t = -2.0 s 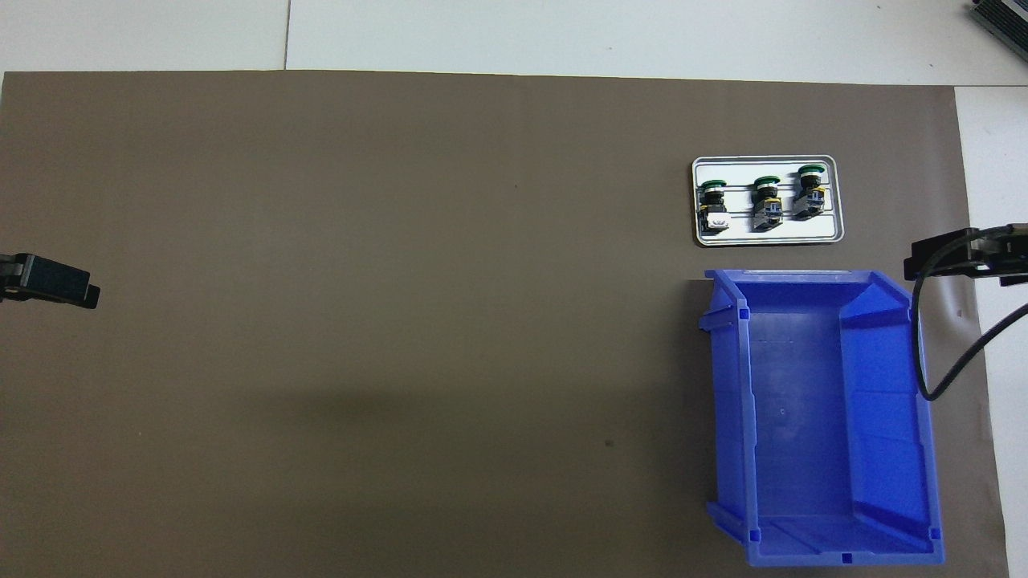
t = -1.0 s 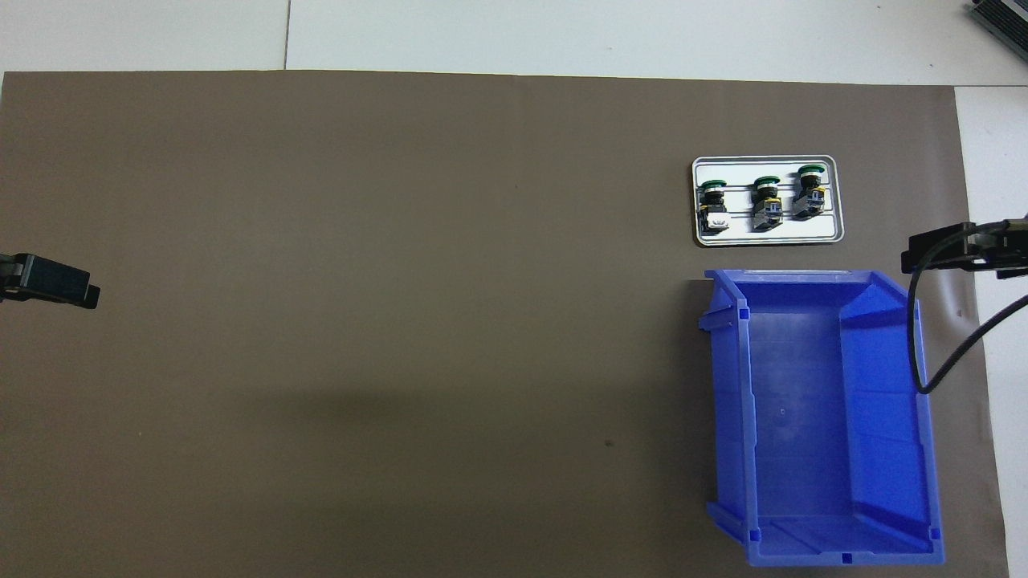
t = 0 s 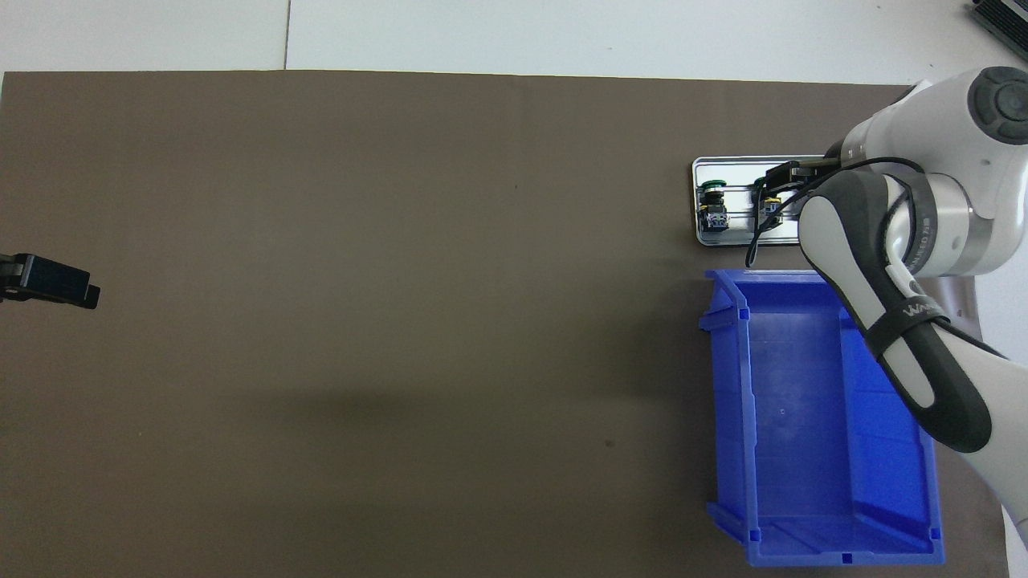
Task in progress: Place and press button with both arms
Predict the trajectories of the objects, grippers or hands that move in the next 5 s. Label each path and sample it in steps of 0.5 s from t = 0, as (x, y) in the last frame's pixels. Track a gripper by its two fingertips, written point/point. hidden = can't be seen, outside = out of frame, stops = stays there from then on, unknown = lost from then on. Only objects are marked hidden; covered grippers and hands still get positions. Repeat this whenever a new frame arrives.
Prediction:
green push button: (768, 202) (768, 202) (768, 202) (772, 189) (780, 166) (779, 141) hidden hidden (469, 312) (467, 331) (467, 337)
robot's right gripper: (838, 186)/(776, 187) (805, 195)/(749, 197) (795, 207)/(742, 209) (776, 209)/(755, 210) (790, 183)/(769, 181) (774, 157)/(754, 144) (625, 193)/(614, 172) (520, 275)/(516, 253) (463, 326)/(461, 306) (465, 342)/(463, 322) (462, 358)/(458, 318)

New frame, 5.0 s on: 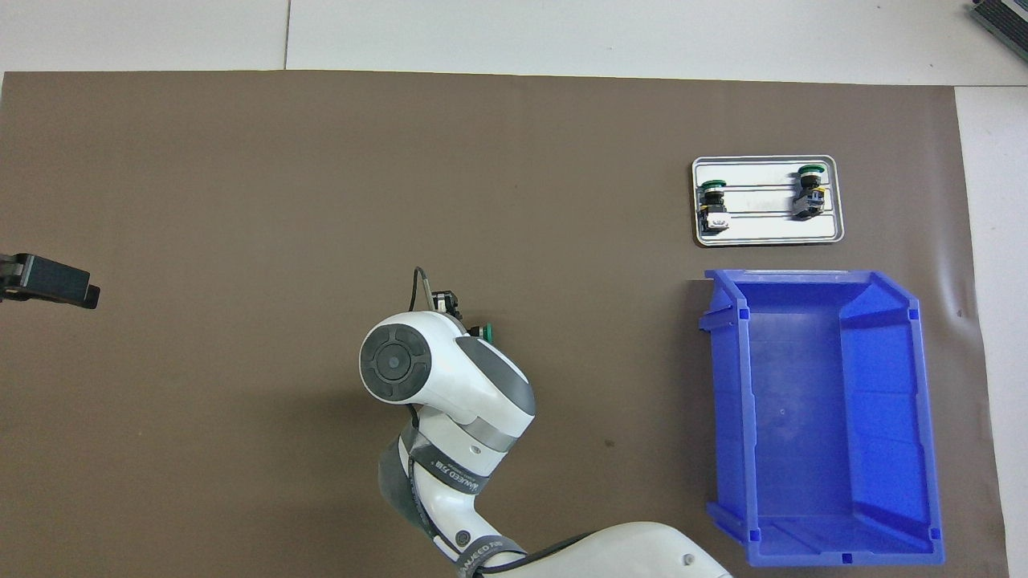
robot's left gripper: (86, 296)/outside (86, 296)/outside (135, 277)/(47, 263) (213, 278)/(146, 227) (300, 305)/(271, 232) (407, 344)/(394, 276) (469, 361)/(460, 299) (507, 374)/(498, 319) (506, 364)/(496, 309) (504, 362)/(494, 313) (498, 356)/(491, 323)
robot's right gripper: (462, 356)/(458, 320) (481, 329)/(465, 270) (623, 252)/(581, 198) (797, 217)/(729, 185) (943, 239)/(855, 228) (1020, 276)/(922, 261) (1004, 283)/(909, 275) (1000, 283)/(905, 272) (998, 283)/(904, 272) (997, 283)/(903, 272) (988, 283)/(896, 272)

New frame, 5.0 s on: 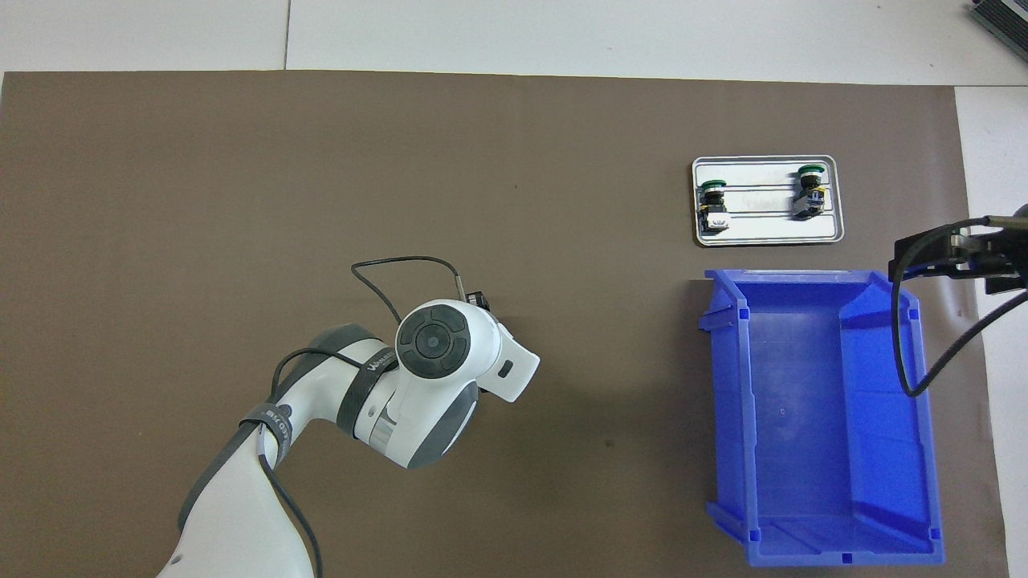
green push button: hidden hidden hidden (397, 264) (391, 261) (398, 279) (391, 308) (398, 329) (419, 350) stops
robot's left gripper: (498, 354)/(491, 324) (494, 319)/(487, 296) (459, 294)/(448, 273) (420, 269)/(409, 249) (406, 263)/(395, 244) (410, 275)/(400, 256) (411, 312)/(403, 291) (409, 325)/(401, 303) (437, 363)/(430, 339) (436, 359)/(427, 332) (432, 360)/(419, 316)

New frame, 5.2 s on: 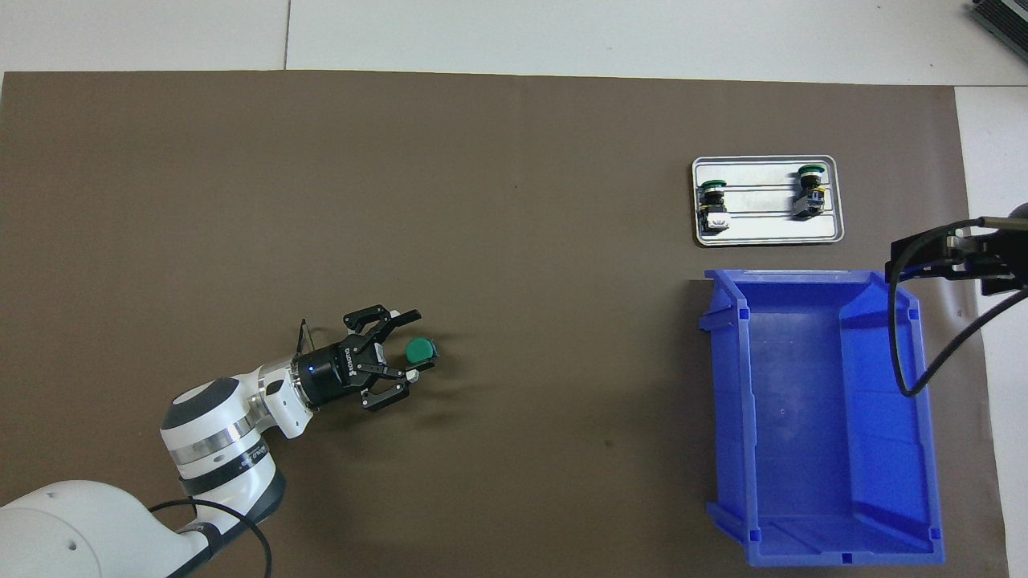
robot's left gripper: (430, 356)/(418, 312) (409, 332)/(398, 290) (372, 323)/(365, 284) (347, 324)/(344, 288) (312, 322)/(308, 290) (299, 308)/(284, 286) (340, 314)/(339, 313) (402, 316)/(402, 316) (426, 347)/(426, 347) stops

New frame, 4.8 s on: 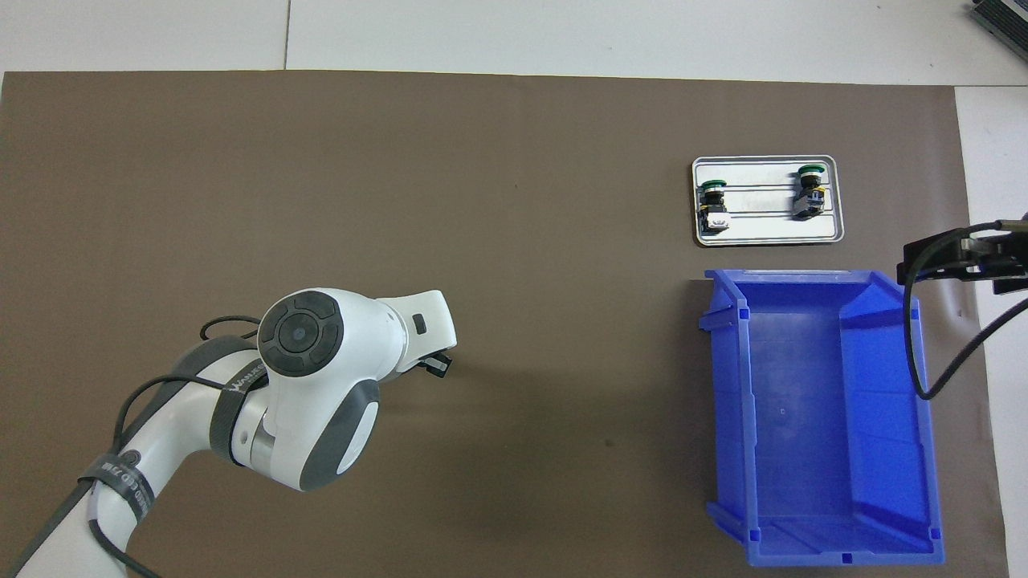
robot's left gripper: (425, 345)/(424, 345) (420, 326)/(413, 322) (351, 295)/(294, 283) (218, 253)/(148, 252) (125, 231)/(39, 232) (119, 231)/(30, 231) (107, 227)/(15, 227) (104, 243)/(10, 242) (100, 260)/(4, 259) (101, 267)/(6, 267) (103, 269)/(8, 269)
robot's right gripper: (996, 284)/(904, 275) (995, 284)/(904, 275) (946, 276)/(857, 269) (742, 273)/(660, 271) (539, 296)/(467, 300) (458, 327)/(395, 340) (452, 334)/(394, 351) (452, 342)/(397, 361) (449, 346)/(406, 360) (437, 348)/(413, 357) (437, 333)/(411, 340)

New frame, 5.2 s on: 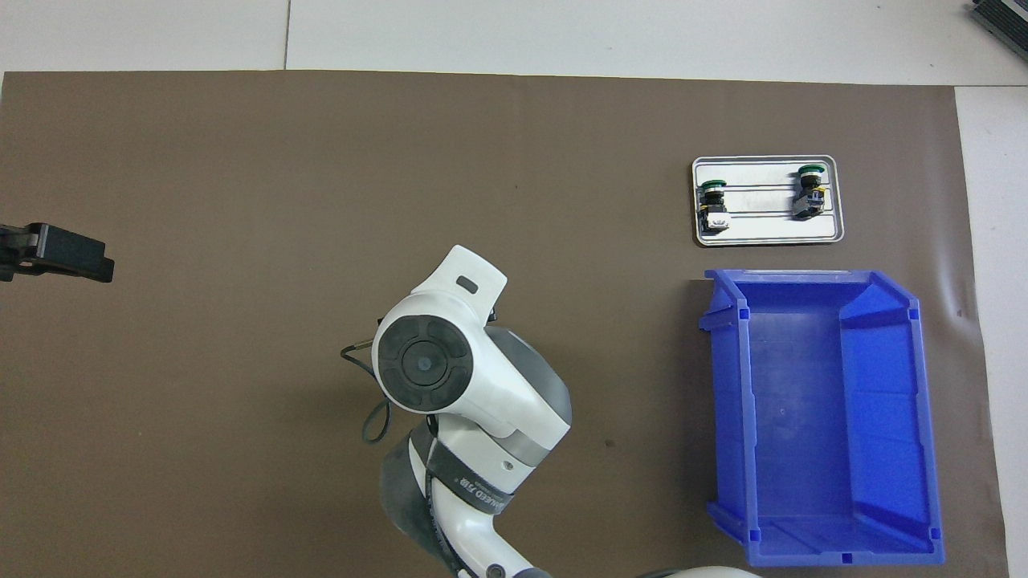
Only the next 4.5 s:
green push button: hidden (663, 201) (748, 220) (821, 271) (815, 321) (805, 330) (799, 334) stops
robot's right gripper: (455, 310)/(428, 315) (591, 230)/(559, 233) (768, 225)/(734, 231) (831, 279)/(801, 285) (822, 322)/(797, 328) (815, 339)/(790, 345) (817, 341)/(783, 348) (854, 319)/(793, 325) (897, 287)/(828, 283) (974, 271)/(891, 260)

